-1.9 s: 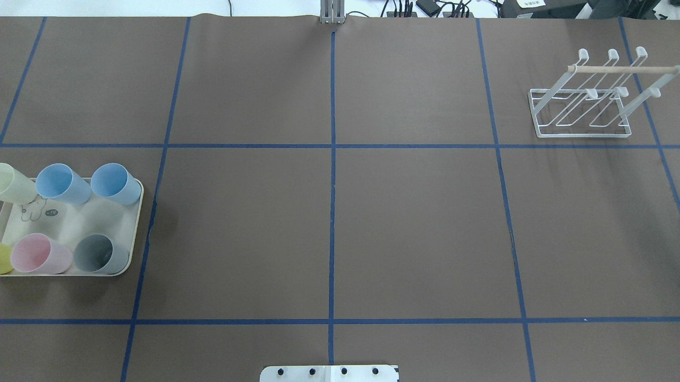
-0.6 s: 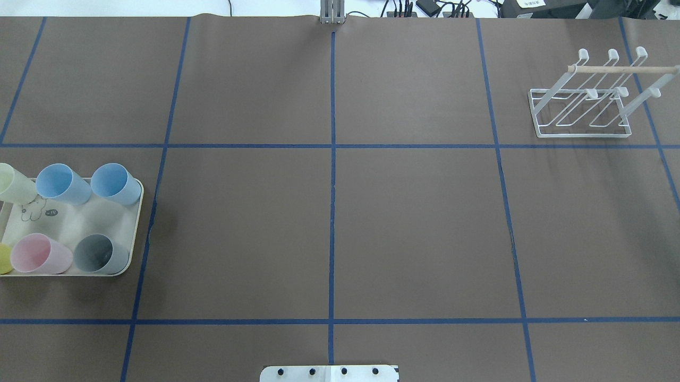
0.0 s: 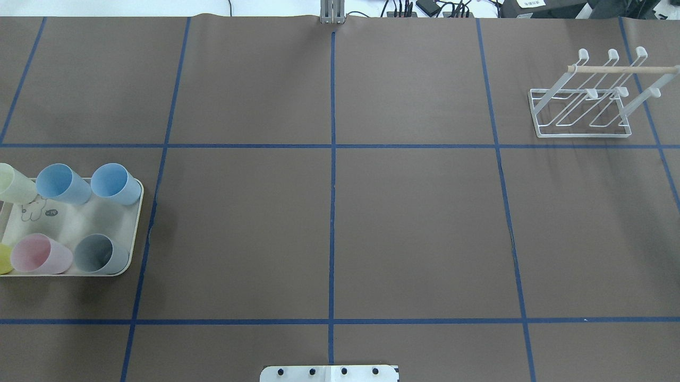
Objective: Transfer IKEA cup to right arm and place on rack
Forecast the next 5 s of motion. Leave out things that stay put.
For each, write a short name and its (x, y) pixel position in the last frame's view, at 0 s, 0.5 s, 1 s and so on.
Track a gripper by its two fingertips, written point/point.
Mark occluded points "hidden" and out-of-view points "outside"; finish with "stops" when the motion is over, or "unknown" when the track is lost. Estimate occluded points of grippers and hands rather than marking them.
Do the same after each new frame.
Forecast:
white cup: (13, 185) (13, 185) (13, 187) (6, 177) hidden (1, 93) (96, 99) (194, 102) (248, 93) (289, 79) (320, 65)
robot's left gripper: outside outside/(2, 180) outside/(8, 189) outside outside outside (89, 111)/(90, 111) (189, 122)/(190, 121) (265, 112)/(265, 110) (291, 104)/(291, 102) (326, 85)/(326, 83)
robot's right gripper: outside outside outside outside outside (676, 123)/outside (584, 123)/(618, 135) (515, 114)/(543, 141) (452, 78)/(477, 125) (395, 31)/(404, 95) (366, 24)/(363, 93)

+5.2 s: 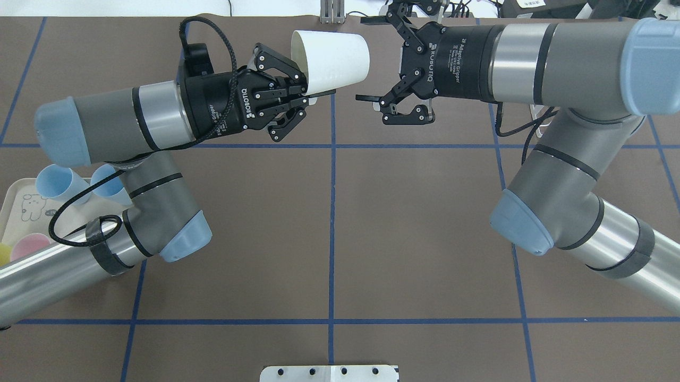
white cup: (329, 62) (341, 66) (343, 66) (332, 63) (321, 59) (323, 63) (329, 78) (335, 67) (336, 71) (339, 73) (348, 72)
robot's left gripper: (334, 84)/(334, 82) (347, 89)/(347, 87) (348, 90)/(348, 87) (349, 104)/(349, 73) (348, 107)/(348, 68) (347, 106)/(347, 70) (348, 105)/(348, 73) (349, 93)/(349, 85) (349, 92)/(349, 89) (352, 94)/(352, 91) (361, 95)/(361, 92)
robot's right gripper: (364, 25)/(360, 94) (362, 25)/(357, 94) (360, 28)/(356, 91) (353, 38)/(351, 80) (351, 50)/(350, 70) (355, 50)/(354, 71) (369, 19)/(365, 89) stops

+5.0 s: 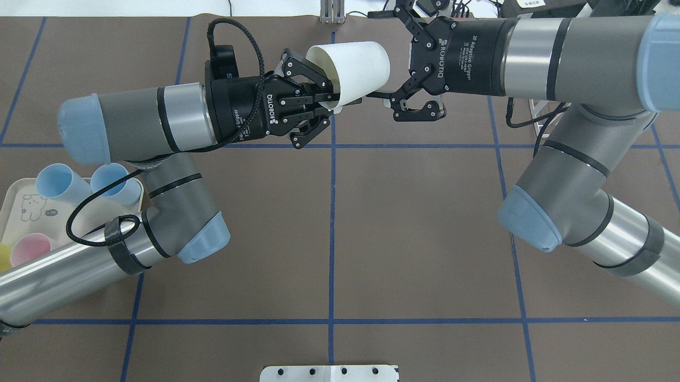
white cup: (348, 72) (351, 71) (353, 70) (355, 68) (357, 64) (359, 61) (360, 59) (356, 62) (355, 63) (363, 64) (393, 63)
robot's left gripper: (361, 95)/(361, 92) (363, 94)/(363, 91) (364, 92)/(364, 89) (365, 91)/(365, 88) (366, 87)/(366, 84) (369, 85)/(369, 82) (370, 85)/(370, 81) (369, 93)/(371, 72) (369, 95)/(371, 70) (367, 97)/(369, 65) (361, 98)/(364, 59)
robot's right gripper: (370, 20)/(368, 89) (371, 20)/(369, 90) (370, 20)/(369, 90) (371, 21)/(370, 91) (373, 24)/(371, 94) (371, 27)/(370, 93) (371, 27)/(369, 89) (369, 31)/(368, 84) (367, 37)/(367, 86) (368, 37)/(368, 88) (397, 37)/(398, 87)

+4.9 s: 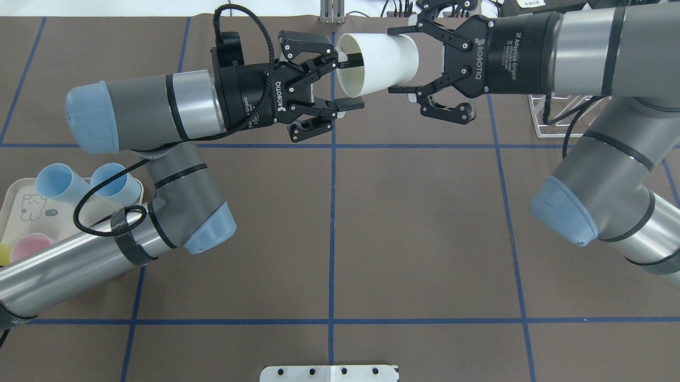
white cup: (377, 63) (439, 63) (504, 62) (577, 60) (650, 57) (637, 66) (623, 77) (616, 83) (613, 85) stops
robot's left gripper: (363, 99)/(365, 60) (351, 99)/(353, 55) (311, 95)/(314, 51) (283, 77)/(296, 44) (271, 69)/(286, 39) stops
robot's right gripper: (388, 36)/(389, 87) (433, 39)/(434, 87) (515, 39)/(521, 78) (591, 50)/(606, 72) (649, 47)/(675, 56) (637, 56)/(667, 60) (614, 70)/(644, 74) (609, 76)/(639, 80) (606, 79)/(635, 81) stops

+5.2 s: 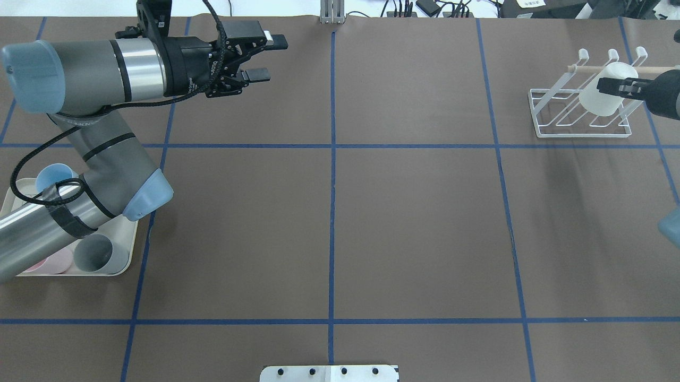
white cup: (608, 89) (603, 93) (595, 98) (587, 103) (581, 107) stops
robot's left gripper: (270, 72)/(285, 43) (269, 71)/(285, 42) (265, 67)/(280, 37) (215, 68)/(240, 51) (79, 120)/(116, 126) outside outside outside outside outside outside
robot's right gripper: (601, 83)/(630, 86) (595, 88)/(624, 91) (590, 88)/(622, 90) (582, 84)/(622, 88) (579, 90)/(617, 95) (578, 93)/(616, 98) stops

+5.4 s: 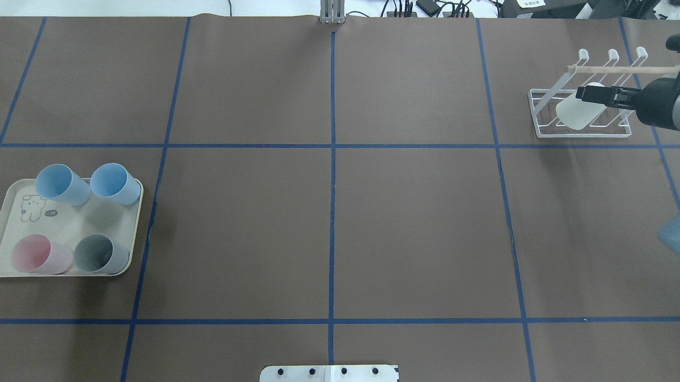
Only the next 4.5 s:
yellow cup: hidden hidden (19, 73) (209, 63) (292, 79) (347, 73) (364, 69) (371, 71) (377, 77) (381, 82)
robot's left gripper: outside outside (10, 89)/(11, 87) (218, 86)/(218, 84) (288, 101)/(288, 100) (345, 94)/(346, 92) (361, 89)/(361, 87) (368, 94)/(368, 92) (373, 100)/(373, 98) (376, 106)/(376, 104)
robot's right gripper: (579, 93)/(617, 98) (556, 89)/(591, 99) (520, 100)/(548, 122) (480, 87)/(499, 128) (450, 60)/(459, 118) (424, 38)/(423, 107) (405, 32)/(399, 104) stops

